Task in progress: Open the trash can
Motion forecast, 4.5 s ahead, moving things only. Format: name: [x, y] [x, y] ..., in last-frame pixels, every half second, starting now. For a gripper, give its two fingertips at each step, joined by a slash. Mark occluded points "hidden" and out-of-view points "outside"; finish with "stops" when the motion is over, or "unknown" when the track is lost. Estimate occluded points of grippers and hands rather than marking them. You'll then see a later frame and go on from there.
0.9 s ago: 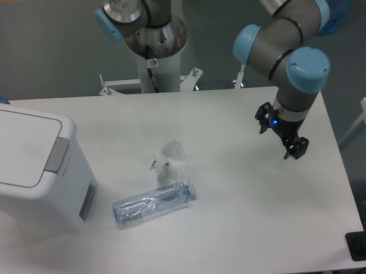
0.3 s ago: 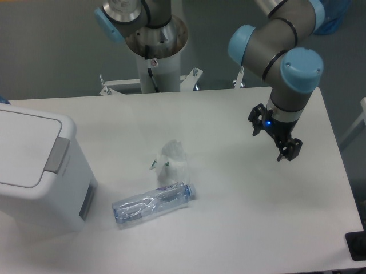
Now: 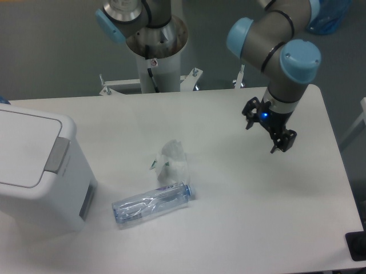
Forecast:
gripper: [276, 150]/[253, 128] [255, 163]/[223, 147] [203, 174]/[168, 156] [167, 174]/[130, 154] [136, 168]/[95, 149] [107, 171]/[66, 149] [101, 181]/[61, 159] [98, 180]/[60, 160] [97, 180]/[57, 159] [139, 188]/[97, 171]

